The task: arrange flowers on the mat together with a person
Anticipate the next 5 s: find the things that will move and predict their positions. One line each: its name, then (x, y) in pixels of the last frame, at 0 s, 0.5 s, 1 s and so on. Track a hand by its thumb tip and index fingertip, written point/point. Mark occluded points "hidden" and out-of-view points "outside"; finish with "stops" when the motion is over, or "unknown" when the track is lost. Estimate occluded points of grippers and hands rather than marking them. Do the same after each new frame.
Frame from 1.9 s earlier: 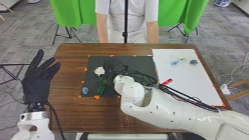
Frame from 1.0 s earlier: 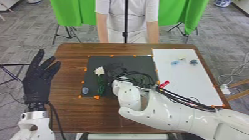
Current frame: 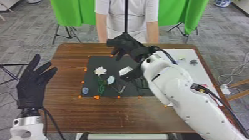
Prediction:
bright blue flower: (175, 62) hidden hidden hidden hidden hidden (122, 78) stops
left robot hand: (38, 55)/(50, 63) (38, 55)/(52, 64) (44, 60)/(56, 68) (45, 60)/(57, 69) (46, 61)/(58, 69) (46, 61)/(59, 69) (47, 61)/(59, 69) (45, 59)/(58, 67) (43, 58)/(56, 66) (41, 56)/(54, 64) (40, 54)/(54, 63)
right robot hand: (108, 42)/(112, 54) (153, 33)/(148, 45) (158, 51)/(152, 61) (161, 51)/(155, 61) (164, 51)/(158, 62) (164, 52)/(158, 62) (163, 52)/(158, 62) (185, 49)/(181, 59) (194, 50)/(195, 58) (194, 50)/(196, 59) (190, 58)/(193, 62)
human hand on the left: outside outside (110, 42)/(107, 45) (141, 51)/(140, 54) (171, 59)/(172, 63) (144, 53)/(143, 58) (114, 45)/(110, 52) outside outside outside outside

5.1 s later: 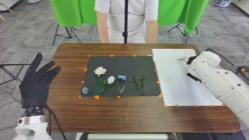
left robot hand: (40, 54)/(54, 63) (41, 53)/(55, 61) (41, 53)/(55, 62) (39, 54)/(53, 62) (38, 53)/(53, 62) (39, 53)/(53, 62) (39, 53)/(53, 62) (39, 54)/(53, 63) (37, 55)/(51, 64) (37, 56)/(52, 65) (43, 61)/(56, 69)
right robot hand: (189, 59)/(193, 63) (190, 61)/(194, 63) (190, 62)/(194, 63) (164, 52)/(168, 55) (146, 67)/(149, 68) (140, 72)/(143, 74) (137, 72)/(140, 74) (131, 68)/(137, 71) (142, 51)/(145, 59) (163, 47)/(158, 57) (169, 57)/(163, 66)
human hand on the left: outside outside outside outside outside outside outside outside outside (134, 41)/(131, 44) (166, 47)/(161, 52)

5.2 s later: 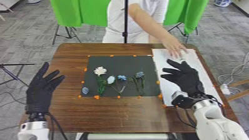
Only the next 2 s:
white flower: (182, 58) (160, 72) (149, 80) stops
left robot hand: (47, 63)/(58, 71) (51, 64)/(63, 73) stops
right robot hand: (168, 61)/(163, 70) (166, 65)/(160, 75) (164, 65)/(159, 75) (163, 65)/(158, 74) (161, 64)/(157, 73)
human hand on the left: (187, 51)/(181, 57) (163, 70)/(159, 73) (160, 66)/(155, 70) outside outside

